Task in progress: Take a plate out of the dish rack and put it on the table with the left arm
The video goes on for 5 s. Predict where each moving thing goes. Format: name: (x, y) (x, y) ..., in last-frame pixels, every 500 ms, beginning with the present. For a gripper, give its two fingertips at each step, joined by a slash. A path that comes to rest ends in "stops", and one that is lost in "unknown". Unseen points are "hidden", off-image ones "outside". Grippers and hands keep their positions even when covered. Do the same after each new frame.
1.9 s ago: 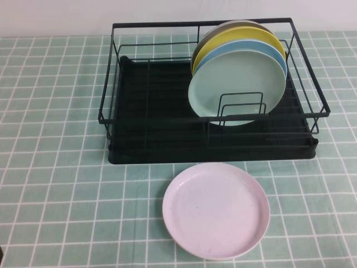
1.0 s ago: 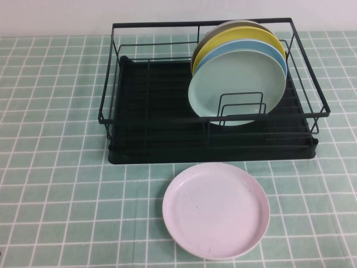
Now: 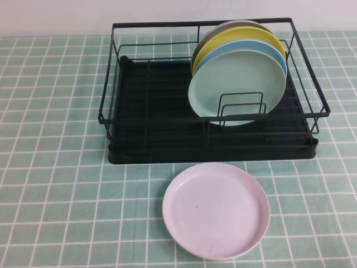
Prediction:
pale green plate: (237, 88) (237, 88) (237, 88) (237, 88) (237, 88) (238, 88) (238, 87) (242, 87) (245, 87) (238, 75) (220, 45)
robot's left gripper: outside outside (120, 76)/(120, 76) (176, 63)/(180, 71) (206, 48)/(216, 67) (211, 56)/(221, 71) (211, 58)/(217, 68) (215, 56)/(223, 73) (225, 59)/(234, 76) (229, 58)/(230, 61) outside/(204, 0)

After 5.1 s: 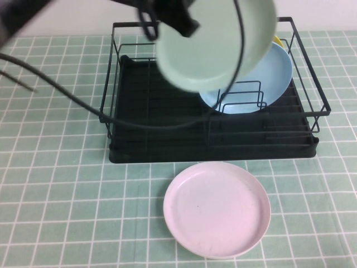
pale green plate: (216, 39) (215, 140) (217, 199) (224, 196) (222, 197) (218, 202) (217, 207) stops
robot's left gripper: outside/(181, 2) (148, 115)/(150, 116) (169, 162)/(171, 163) (183, 178)/(185, 179) (184, 178)/(186, 179) (175, 181)/(189, 188) (165, 161)/(167, 162) (115, 133)/(115, 133) (114, 174)/(115, 174) (74, 194)/(74, 194) (6, 237)/(6, 237)

